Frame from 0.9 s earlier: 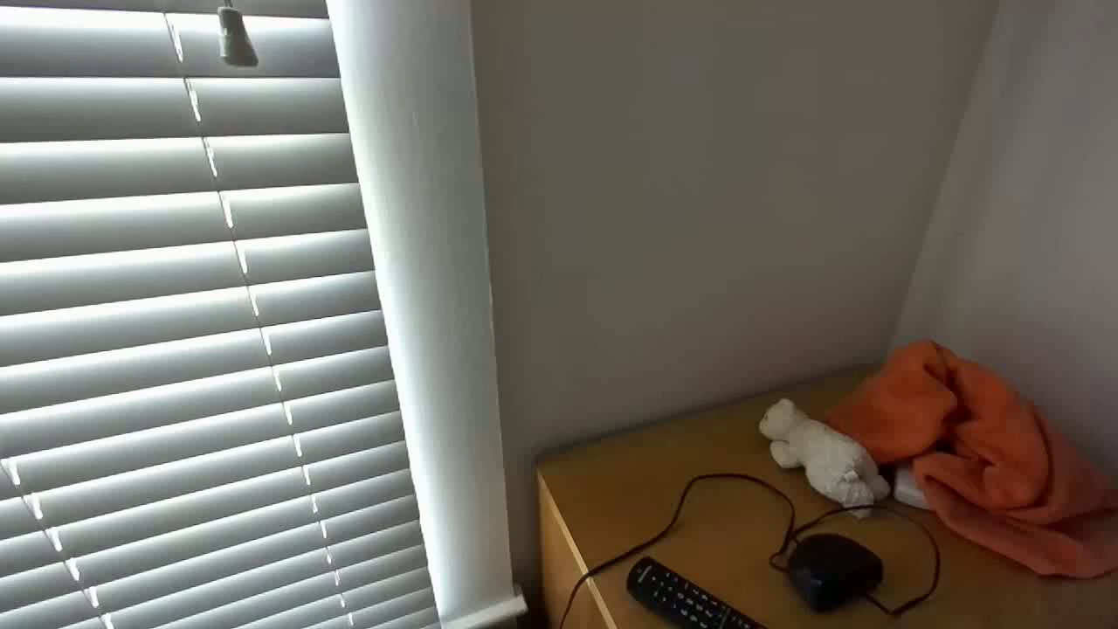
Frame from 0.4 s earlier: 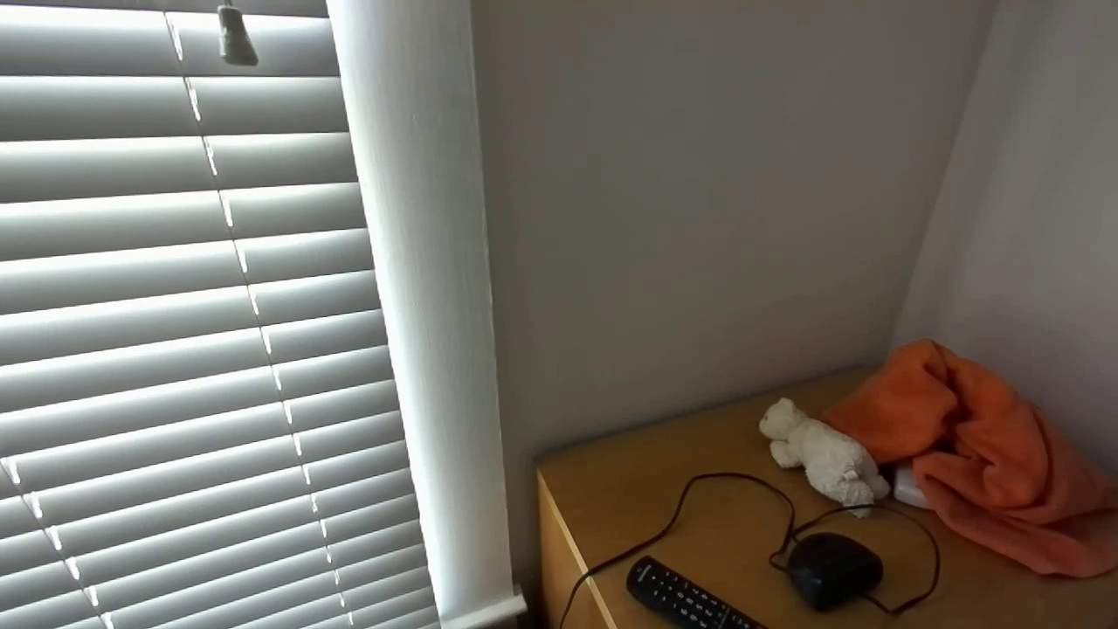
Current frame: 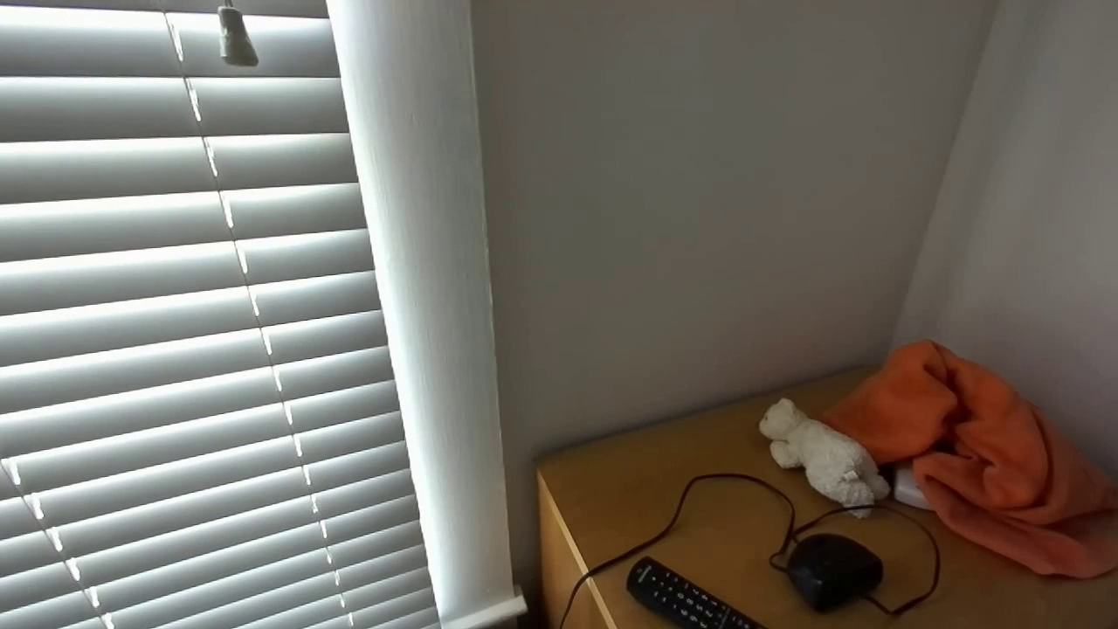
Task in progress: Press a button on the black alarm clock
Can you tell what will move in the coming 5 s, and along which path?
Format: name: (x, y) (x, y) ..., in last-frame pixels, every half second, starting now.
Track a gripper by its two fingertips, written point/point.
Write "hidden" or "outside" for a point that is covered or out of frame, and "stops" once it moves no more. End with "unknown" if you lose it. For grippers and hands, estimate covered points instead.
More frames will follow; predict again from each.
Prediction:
gripper: outside outside (1107, 503)/(1029, 503) (992, 521)/(920, 521) (930, 523)/(874, 542) (920, 522)/(866, 543) (911, 525)/(859, 546) (877, 540)/(854, 550) (863, 548)/(862, 549) (858, 553)/(857, 554) (849, 549)/(849, 549)

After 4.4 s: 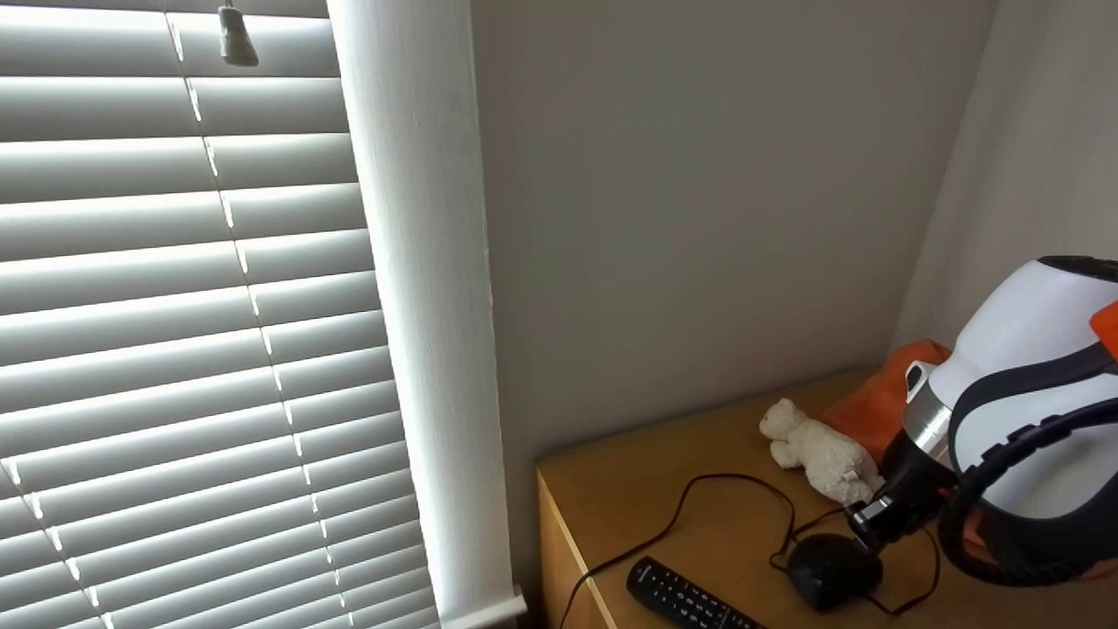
gripper: (859, 554)/(859, 554) (851, 550)/(850, 550) (845, 550)/(844, 551) (843, 554)/(842, 555) (836, 550)/(836, 550) (836, 551)/(835, 551) (835, 551)/(835, 552) (835, 549)/(834, 549) (837, 521)/(837, 521) (893, 493)/(872, 501) (969, 440)/(907, 453)

